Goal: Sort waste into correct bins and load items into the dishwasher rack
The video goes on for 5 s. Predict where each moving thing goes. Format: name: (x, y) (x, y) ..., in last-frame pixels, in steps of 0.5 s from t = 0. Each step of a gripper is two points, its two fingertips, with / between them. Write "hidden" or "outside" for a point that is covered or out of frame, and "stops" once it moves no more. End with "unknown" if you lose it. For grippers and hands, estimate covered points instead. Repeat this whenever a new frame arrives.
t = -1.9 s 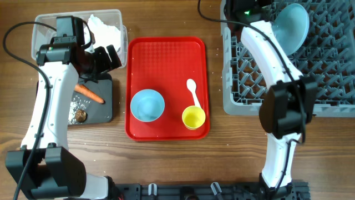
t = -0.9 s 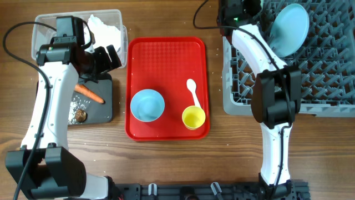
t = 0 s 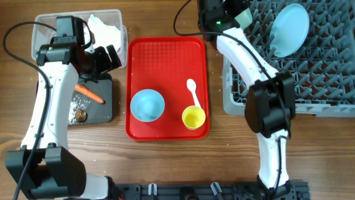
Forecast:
light blue bowl: (148, 105) (148, 105) (148, 105) (188, 80) (228, 55) (268, 31) (267, 29) (262, 31) (252, 46) hidden (243, 59)
robot's right gripper: (230, 6)/outside (151, 80)/(167, 75) (159, 100)/(163, 100) (167, 91)/(167, 91) (260, 42)/(260, 42) (277, 32)/(277, 32) (274, 29)/(274, 29) (268, 29)/(269, 29) (239, 44)/(253, 31) (227, 43)/(245, 28) (197, 53)/(220, 38)

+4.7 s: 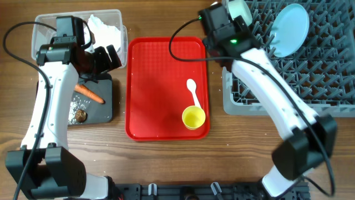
yellow cup: (194, 117) (194, 117) (194, 117) (194, 117) (190, 114) (176, 82) (163, 49) (162, 49) (162, 49) (164, 45) (192, 35)
robot's left gripper: (94, 73)/(119, 61) (94, 73)/(119, 61) (102, 72)/(125, 60) (175, 101)/(194, 109) (183, 111)/(183, 111) (176, 78)/(176, 78) (154, 51)/(154, 51) stops
robot's right gripper: (217, 40)/(239, 26) (197, 53)/(221, 40) (248, 44)/(279, 42) (255, 42)/(286, 42) (252, 45)/(283, 45) (232, 34)/(256, 31) (183, 50)/(187, 36) (168, 55)/(170, 40) (166, 59)/(168, 46) (165, 56)/(165, 45) (193, 41)/(199, 35)

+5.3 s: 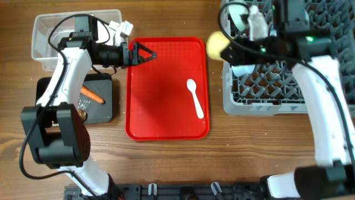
yellow cup: (220, 46) (255, 81) (249, 88) (243, 92) stops
white plastic spoon: (195, 98) (195, 98) (195, 98) (195, 98) (195, 98) (195, 98) (196, 98) (195, 99) (194, 103) (230, 86) (255, 79)
robot's left gripper: (144, 58)/(155, 55) (131, 61)/(149, 59) (131, 61)/(149, 59) (131, 61)/(149, 59) (131, 61)/(149, 60) (129, 60)/(147, 59) (117, 61)/(139, 61) stops
robot's right gripper: (223, 55)/(238, 53) (251, 84)/(271, 85) (245, 88)/(263, 89) (236, 83)/(262, 85) (216, 69)/(237, 67) (187, 89)/(204, 84) (185, 91)/(199, 86) (188, 90)/(194, 88) (191, 95)/(192, 95) (211, 65)/(212, 65) (268, 50)/(269, 49)

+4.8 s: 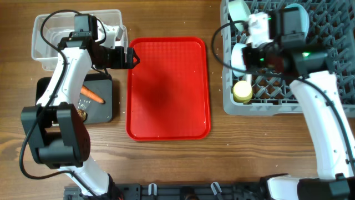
white plastic spoon: (249, 77) (261, 81) (265, 82) stops
robot's left gripper: (117, 61)/(139, 61) (117, 61)/(139, 61) (117, 61)/(139, 61) (117, 61)/(139, 61) (117, 61)/(139, 61) (116, 61)/(139, 61) (116, 61)/(139, 61) (116, 61)/(139, 61) (116, 62)/(138, 62) (104, 50)/(132, 58) (104, 96)/(133, 104)
robot's right gripper: (248, 52)/(249, 51) (272, 58)/(275, 57) (259, 64)/(280, 59) (252, 52)/(284, 53) (257, 46)/(291, 42) (256, 94)/(289, 91) (254, 100)/(284, 96) (250, 103)/(278, 101) stops

